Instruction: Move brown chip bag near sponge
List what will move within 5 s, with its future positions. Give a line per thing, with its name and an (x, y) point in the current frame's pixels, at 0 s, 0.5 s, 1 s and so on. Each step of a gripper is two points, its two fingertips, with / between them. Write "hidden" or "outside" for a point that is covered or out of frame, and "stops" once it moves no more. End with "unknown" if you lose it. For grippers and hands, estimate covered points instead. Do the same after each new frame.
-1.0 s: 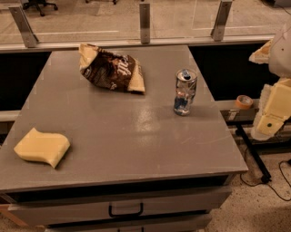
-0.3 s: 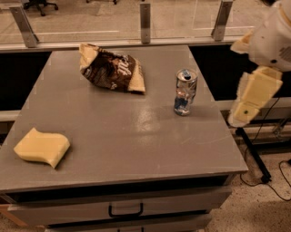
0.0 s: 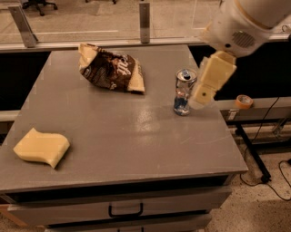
brown chip bag: (112, 70) (112, 70) (112, 70) (112, 70) (112, 70) (112, 70) (111, 71) (110, 70) (108, 70) (96, 67) (91, 75)
robot gripper with yellow fingers: (194, 106)/(200, 37) (145, 94)/(160, 34) (121, 89)/(132, 34) (116, 87)/(131, 35) (110, 82)/(126, 36) (104, 83)/(118, 46) (104, 79)/(116, 53) (103, 72)/(112, 55) (102, 66)/(108, 58) (93, 61)/(98, 53) (87, 68)/(92, 60)

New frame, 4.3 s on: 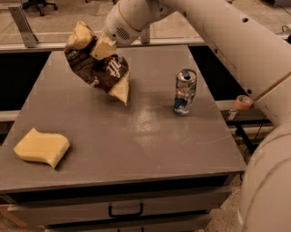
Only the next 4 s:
brown chip bag: (98, 64) (92, 72) (87, 80) (81, 89) (72, 102) (66, 111) (63, 113) stops
robot gripper with yellow fingers: (95, 58)/(100, 50) (89, 66)/(94, 58) (83, 74)/(88, 65) (75, 83)/(81, 75) (64, 97)/(70, 88) (56, 106)/(62, 97) (48, 115)/(63, 83) (37, 125)/(66, 59) (8, 131)/(56, 32)

